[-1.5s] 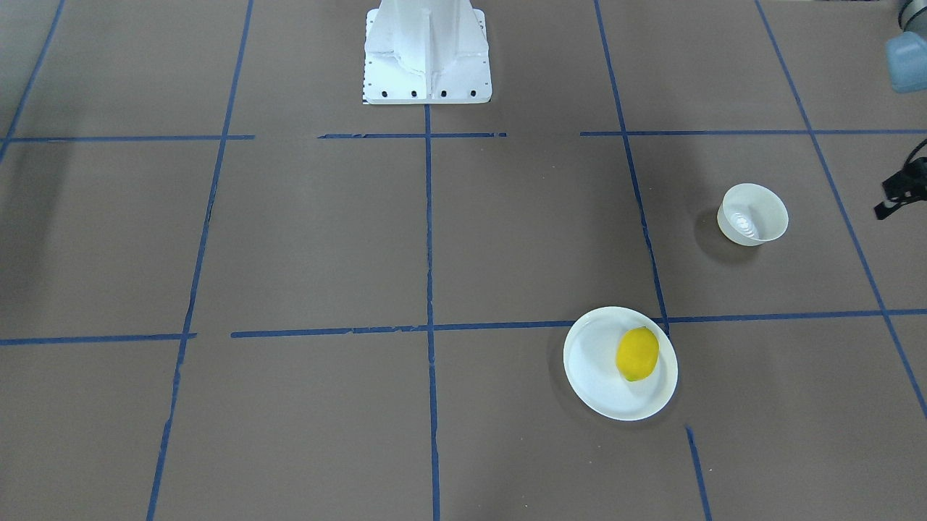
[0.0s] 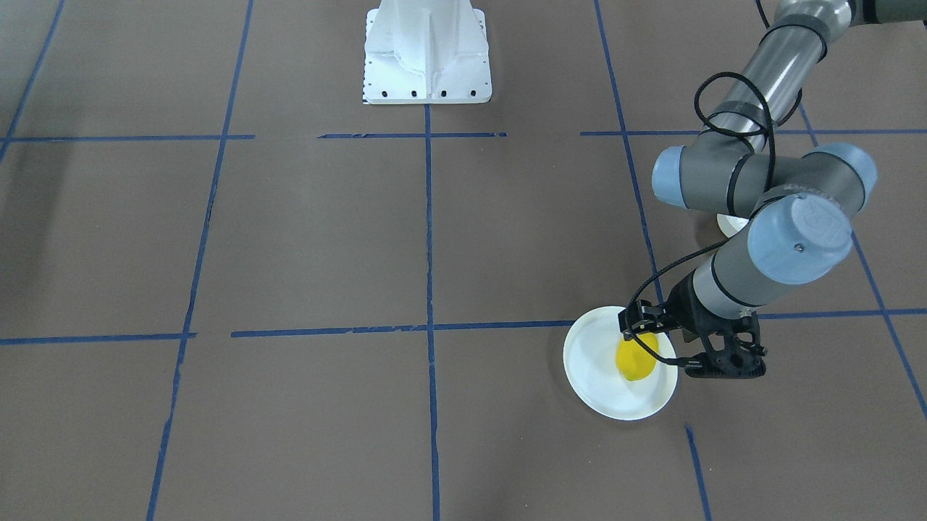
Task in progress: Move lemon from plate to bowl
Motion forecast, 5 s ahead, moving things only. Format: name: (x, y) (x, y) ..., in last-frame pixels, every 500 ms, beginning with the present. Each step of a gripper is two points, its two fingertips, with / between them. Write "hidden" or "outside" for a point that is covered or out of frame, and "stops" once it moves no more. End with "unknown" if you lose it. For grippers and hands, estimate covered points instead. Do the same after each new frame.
yellow lemon: (637, 353) (637, 353) (637, 353) (637, 353) (637, 356) (658, 359) (691, 332) (745, 254) (782, 214) stops
robot's left gripper: (682, 336)/(628, 334) (666, 349)/(614, 348) (663, 352)/(612, 350) (662, 355)/(612, 353) (650, 353)/(601, 351) (655, 361)/(620, 360) (694, 339)/(658, 339) (749, 258)/(714, 258) (790, 207)/(757, 208) (792, 210)/(760, 212) (783, 212)/(752, 212)

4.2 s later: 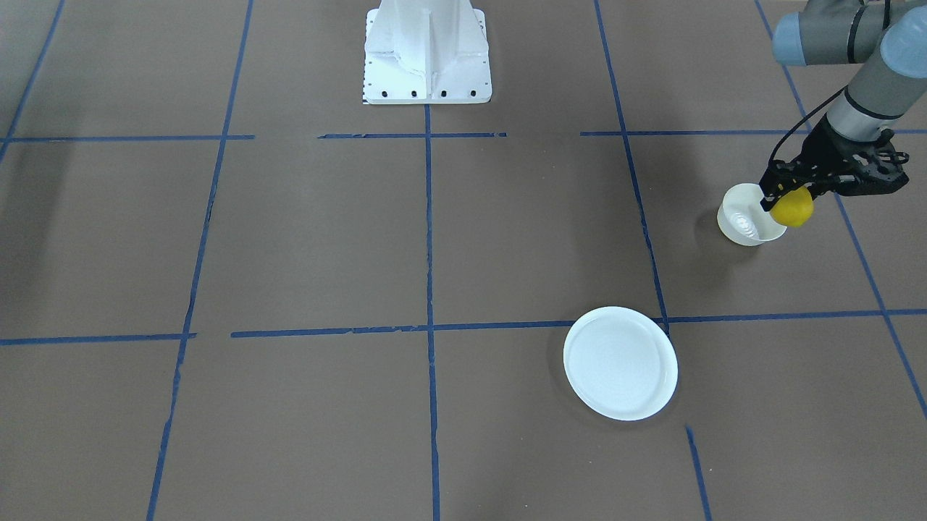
yellow lemon: (792, 205) (786, 208) (779, 210) (772, 212) (764, 214) (756, 216) stops
robot's left gripper: (795, 206)/(763, 208) (789, 211)/(757, 213) (782, 212)/(751, 212) (782, 212)/(746, 212) (787, 210)/(741, 210) (795, 211)/(747, 206) (872, 225)/(815, 216) outside/(921, 197) outside outside outside

